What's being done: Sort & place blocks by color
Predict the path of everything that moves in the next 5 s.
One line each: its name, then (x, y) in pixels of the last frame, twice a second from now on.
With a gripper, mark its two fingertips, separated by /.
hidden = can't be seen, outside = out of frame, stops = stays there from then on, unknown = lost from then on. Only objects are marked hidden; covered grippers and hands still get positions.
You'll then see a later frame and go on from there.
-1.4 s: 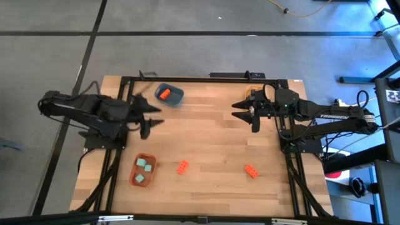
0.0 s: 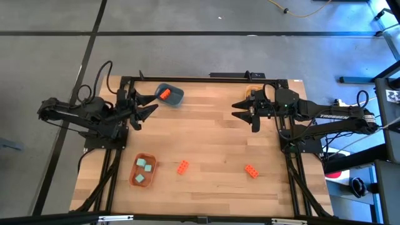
robot's left gripper: (157, 97)/(158, 105) (157, 96)/(158, 104) (157, 96)/(158, 104) (157, 97)/(158, 105) (157, 96)/(158, 103) (157, 96)/(158, 104) (158, 99)/(158, 107) (158, 99)/(158, 107) (159, 101)/(158, 109) (159, 102)/(159, 111) (164, 103)/(167, 112)
robot's right gripper: (232, 114)/(232, 106) (232, 112)/(232, 105) (232, 111)/(232, 104) (232, 116)/(232, 111) (252, 163)/(257, 159) (250, 170)/(257, 165) (248, 173)/(255, 168) (248, 175)/(254, 170) (248, 174)/(252, 170) (244, 164)/(247, 159) (215, 145)/(216, 140)

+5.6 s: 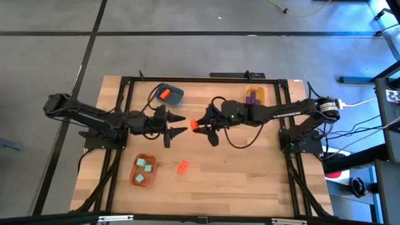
orange studded brick: (194, 126) (191, 129) (189, 129) (188, 129) (176, 123) (162, 114) (159, 112) (159, 112) (169, 100) (171, 89) (171, 97)
robot's left gripper: (186, 119)/(188, 128) (190, 121)/(192, 130) (191, 122)/(192, 131) (191, 125)/(191, 130) (171, 112)/(171, 117) (160, 107)/(160, 112) (161, 108)/(161, 113) (161, 108)/(161, 113) (171, 96)/(173, 100) (174, 89)/(177, 92) (174, 95)/(177, 97)
robot's right gripper: (193, 130)/(194, 125) (189, 135)/(189, 129) (188, 134)/(188, 129) (188, 134)/(187, 128) (206, 135)/(207, 122) (215, 124)/(214, 114) (221, 121)/(218, 110) (219, 131)/(216, 119) stops

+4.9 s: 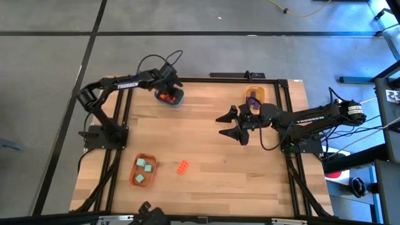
robot's left gripper: (174, 93)/(177, 95) (172, 95)/(175, 98) (170, 92)/(175, 97) (183, 84)/(187, 91) (182, 108)/(182, 117) stops

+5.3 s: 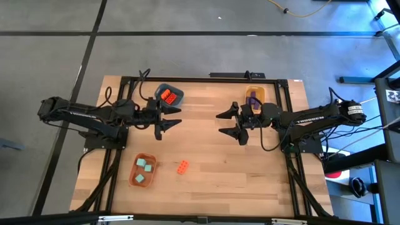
orange studded brick: (182, 167) (182, 167) (182, 167) (182, 167) (182, 167) (182, 167) hidden hidden hidden (172, 122) (175, 111)
robot's left gripper: (181, 111)/(182, 120) (181, 111)/(182, 120) (181, 111)/(182, 120) (161, 128)/(162, 136) (166, 140)/(172, 146) (177, 158)/(185, 163) (180, 163)/(187, 168) (180, 164)/(187, 169) (179, 161)/(182, 165) (166, 126)/(168, 131) (178, 109)/(179, 113)

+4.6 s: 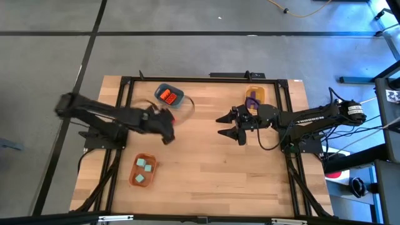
orange studded brick: (172, 122) (176, 108) (176, 112) (176, 111) (175, 92) (177, 92) (176, 96) (176, 98) hidden (176, 99) (176, 99)
robot's left gripper: (168, 121)/(171, 125) (178, 110)/(179, 114) (179, 113)/(179, 117) (179, 113)/(179, 117) (177, 93)/(179, 96) (172, 95)/(176, 98) (171, 100)/(175, 102) (169, 97)/(175, 102) (187, 93)/(191, 99) (172, 107)/(170, 116) (171, 108)/(169, 117)
robot's right gripper: (218, 132)/(216, 121) (218, 131)/(216, 119) (219, 130)/(216, 118) (219, 130)/(216, 119) (218, 130)/(216, 119) (218, 128)/(216, 118) (218, 128)/(216, 119) (218, 129)/(216, 119) (218, 128)/(216, 118) (219, 123)/(216, 112) (216, 124)/(214, 112)

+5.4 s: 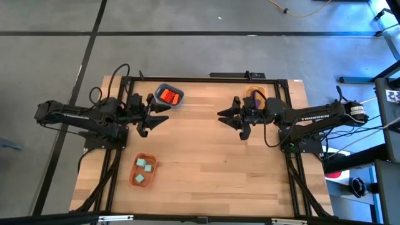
robot's left gripper: (171, 108)/(169, 117) (160, 108)/(159, 116) (148, 112)/(148, 112) (156, 121)/(156, 121) (159, 128)/(159, 128) stops
robot's right gripper: (219, 119)/(217, 113) (218, 120)/(218, 120) (218, 123)/(218, 123) (218, 122)/(218, 122) (219, 126)/(219, 126) (243, 122)/(243, 122) (255, 125)/(255, 125) (246, 131)/(246, 131) (248, 134)/(248, 134) (249, 133)/(249, 133) (251, 131)/(251, 130)

